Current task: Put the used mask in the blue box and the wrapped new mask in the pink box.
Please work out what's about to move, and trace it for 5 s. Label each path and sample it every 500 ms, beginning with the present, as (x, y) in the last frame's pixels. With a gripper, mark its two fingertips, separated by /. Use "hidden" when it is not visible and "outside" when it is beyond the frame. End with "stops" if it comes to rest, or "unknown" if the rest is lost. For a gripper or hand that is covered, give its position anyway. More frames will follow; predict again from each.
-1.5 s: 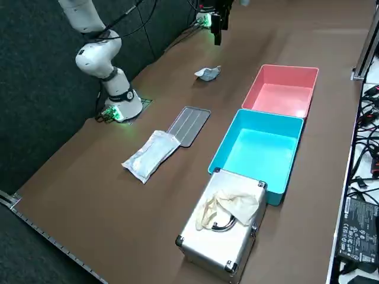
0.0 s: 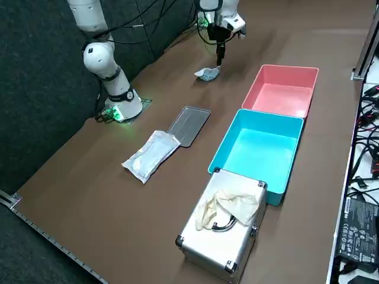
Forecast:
crumpled blue face mask: (208, 73) (208, 73) (208, 73) (211, 70) (222, 62) (233, 64) (248, 89) (262, 113) (270, 134) (265, 148) (262, 157)
black robot gripper: (219, 65)/(222, 57) (214, 70)/(219, 63) (210, 74)/(214, 68) (211, 73)/(214, 68) (219, 62)/(221, 59) (227, 63)/(229, 60) (238, 87)/(240, 84) (248, 111)/(251, 107) (251, 126)/(257, 120) (241, 123)/(254, 111) (229, 117)/(246, 102)

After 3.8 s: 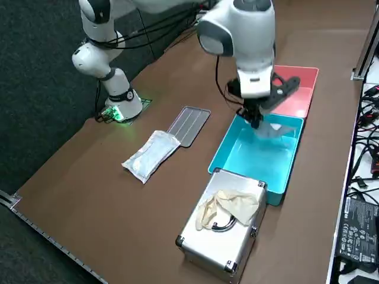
crumpled blue face mask: (271, 130) (267, 143) (262, 157) stops
black robot gripper: (255, 127)/(258, 123) (245, 124)/(255, 114) (235, 121)/(252, 105) (219, 108)/(232, 96) (205, 105)/(216, 95) (191, 109)/(202, 100) (177, 112)/(188, 104) (169, 119)/(180, 111) (164, 128)/(175, 120) (158, 137)/(171, 128) (158, 138)/(167, 132)

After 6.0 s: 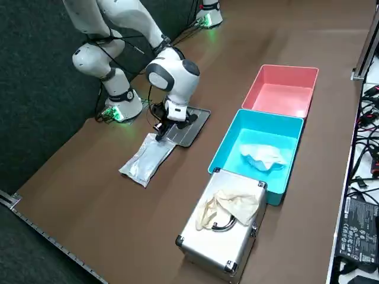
mask in plastic wrapper: (147, 159) (148, 156) (157, 139) (166, 123) (175, 106) (207, 91) (239, 76) (271, 60) (271, 73) (272, 85) (275, 94)
black robot gripper: (158, 140)/(160, 138) (156, 134)/(158, 131) (159, 118)/(162, 115) (162, 102)/(165, 99) (166, 86)/(169, 83) (197, 70)/(200, 68) (228, 55)/(231, 53) (259, 40)/(262, 37) (260, 54)/(264, 51) (262, 68)/(266, 65) (265, 65)/(273, 61)

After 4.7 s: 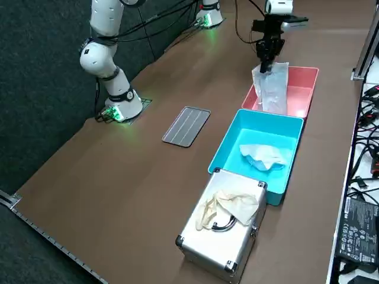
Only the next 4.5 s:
mask in plastic wrapper: (272, 89) (277, 96) (281, 101) stops
black robot gripper: (262, 72)/(266, 70) (266, 61)/(277, 56) (267, 51)/(283, 44) (255, 49)/(271, 39) (239, 45)/(254, 34) (218, 40)/(233, 28) (199, 37)/(215, 22) (192, 36)/(207, 22) stops

